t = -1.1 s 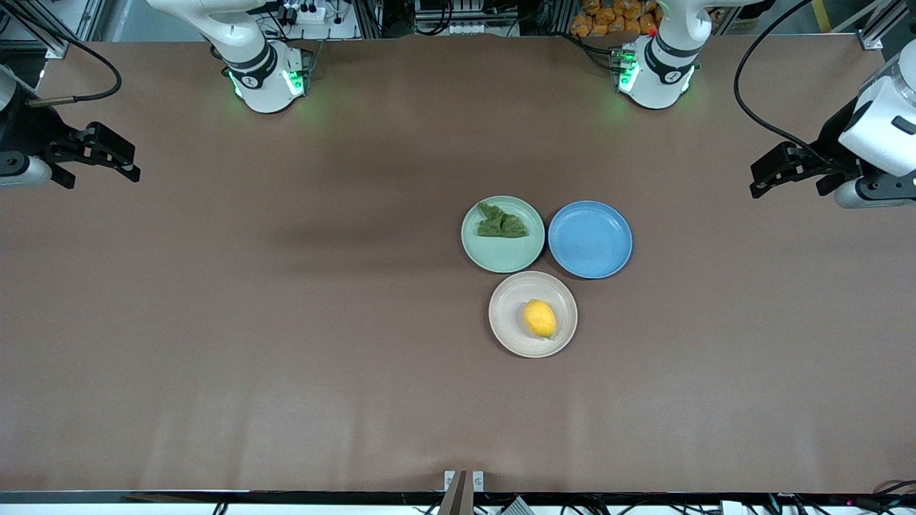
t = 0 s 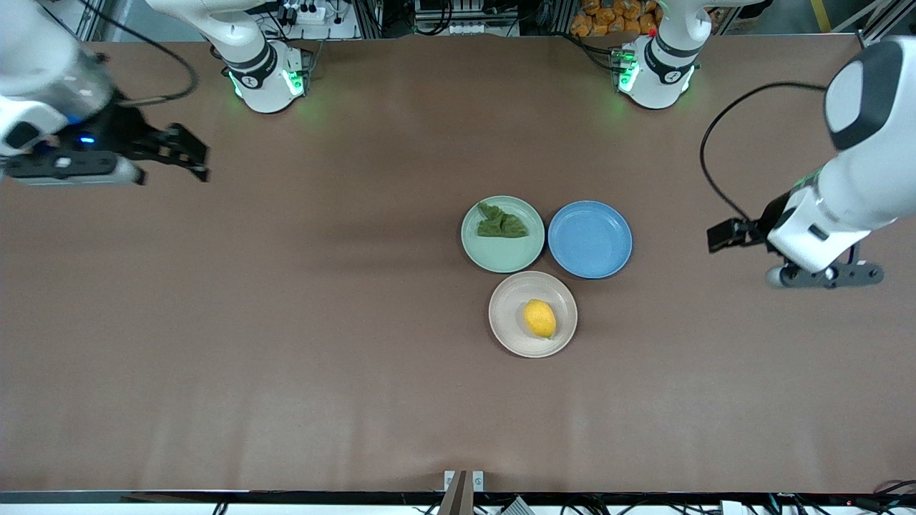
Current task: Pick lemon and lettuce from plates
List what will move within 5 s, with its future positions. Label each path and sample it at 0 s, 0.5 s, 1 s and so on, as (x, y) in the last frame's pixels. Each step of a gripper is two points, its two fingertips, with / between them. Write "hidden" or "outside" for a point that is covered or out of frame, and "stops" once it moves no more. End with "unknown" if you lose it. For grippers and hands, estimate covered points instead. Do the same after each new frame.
yellow lemon: (540, 318) (540, 318) (540, 318) (540, 318) (540, 318) (540, 318) (540, 318) (542, 322) (546, 330) (569, 330) (610, 321)
green lettuce leaf: (501, 223) (501, 223) (501, 223) (501, 223) (501, 223) (501, 223) (501, 224) (495, 229) (483, 237) (389, 236) (307, 253)
robot's left gripper: (713, 246)/(767, 244) (666, 299)/(710, 297) (597, 332)/(635, 327) (557, 330)/(592, 321) (545, 327)/(579, 316) (533, 322)/(567, 311) (524, 321)/(558, 312) (517, 324)/(542, 317) (525, 333)/(550, 325) (551, 335)/(577, 326) (592, 324)/(619, 315)
robot's right gripper: (141, 179)/(199, 176) (266, 190)/(318, 194) (359, 214)/(404, 223) (440, 221)/(479, 232) (467, 210)/(502, 223) (481, 217)/(515, 227) (481, 226)/(512, 235) (493, 233)/(503, 236) (485, 231)/(485, 232) (392, 233)/(392, 234) (230, 267)/(231, 267)

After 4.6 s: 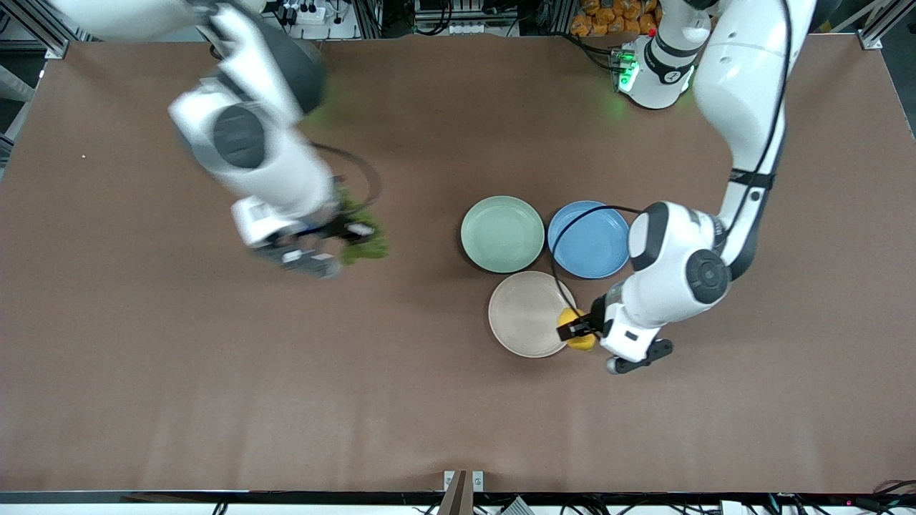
yellow lemon: (577, 329) (620, 318) (663, 308) (676, 312) (688, 315) stops
green lettuce leaf: (359, 235) (290, 259) (224, 282) (233, 295) stops
robot's left gripper: (562, 335)/(587, 326) (602, 320)/(630, 311) (650, 315)/(678, 307) (664, 320)/(693, 313) (672, 319)/(710, 312) (676, 321)/(716, 314) (683, 285)/(723, 276) (692, 245)/(732, 234) (714, 248)/(759, 240) (766, 198)/(821, 193) (772, 178)/(833, 176)
robot's right gripper: (348, 240)/(348, 241) (212, 272)/(212, 273) (215, 291)/(216, 291) (213, 298)/(223, 300) (162, 274)/(208, 281) (126, 236)/(182, 241) (118, 212)/(180, 207) (76, 200)/(139, 199) (42, 180)/(107, 176) (42, 173)/(104, 171) (23, 167)/(88, 166)

